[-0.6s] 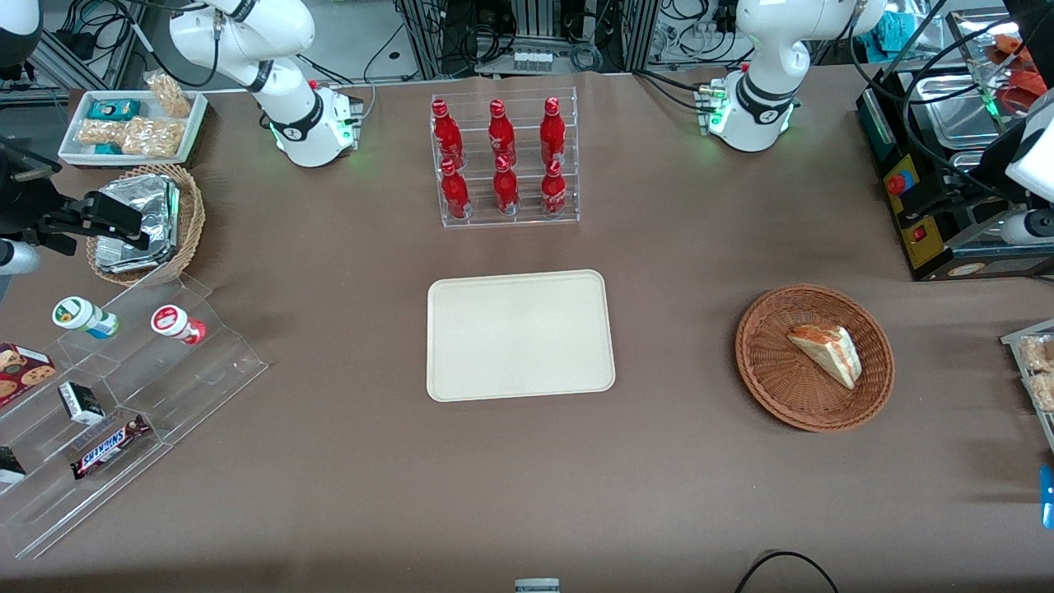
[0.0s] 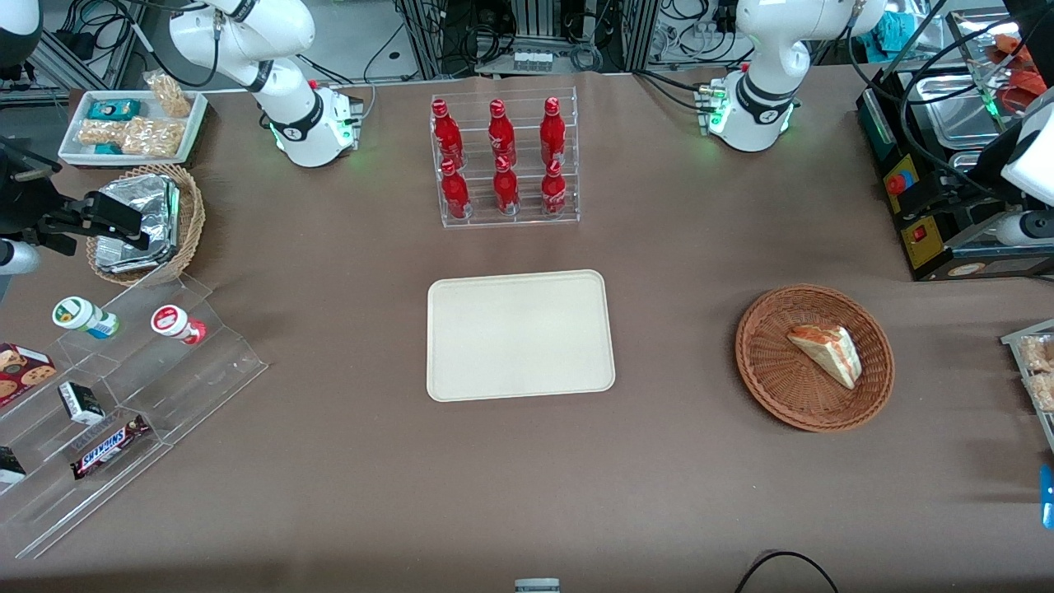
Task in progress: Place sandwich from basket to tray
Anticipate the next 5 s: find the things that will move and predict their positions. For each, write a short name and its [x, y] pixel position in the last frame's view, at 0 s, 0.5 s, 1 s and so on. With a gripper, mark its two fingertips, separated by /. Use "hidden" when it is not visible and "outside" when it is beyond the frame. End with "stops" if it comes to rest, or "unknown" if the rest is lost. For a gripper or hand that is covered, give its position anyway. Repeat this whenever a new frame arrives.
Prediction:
triangular sandwich: [828, 352] [828, 352] [828, 352] [828, 352] [828, 352] [828, 351] [815, 346] [739, 343] [623, 349] [576, 342] [529, 336]
gripper: [900, 223]/[969, 217] [898, 225]/[967, 219] [860, 278]/[919, 272] [834, 327]/[883, 320] [832, 350]/[868, 326] [820, 360]/[841, 330] [827, 333]/[834, 324] [745, 329]/[752, 327] [596, 324]/[603, 323] [523, 314]/[530, 313] [516, 316]/[524, 315]

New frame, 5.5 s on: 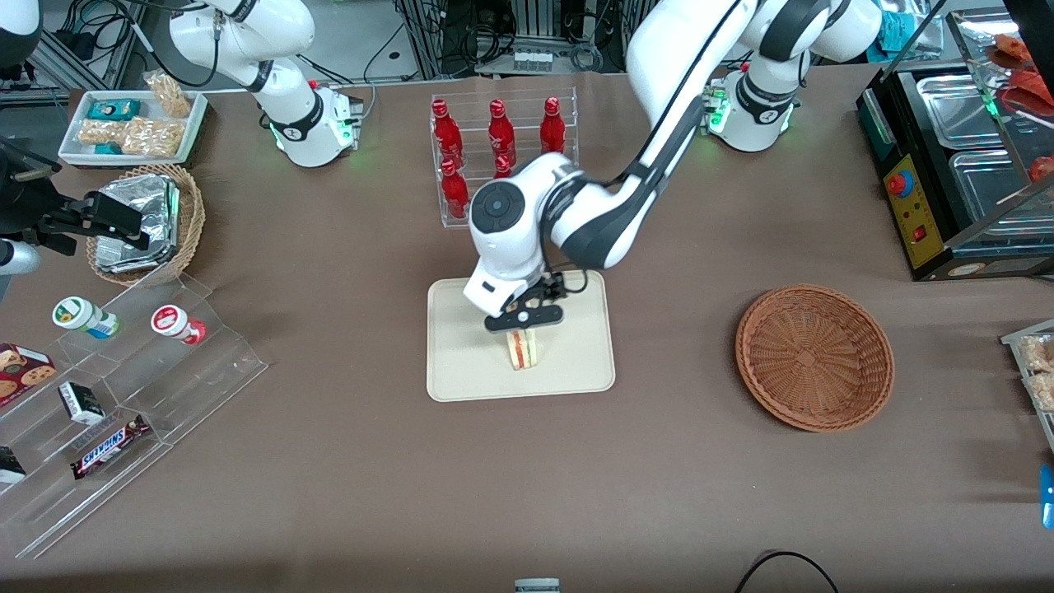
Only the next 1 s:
gripper: [510, 311]/[551, 304] [596, 319]/[645, 305] [687, 315]/[741, 305]

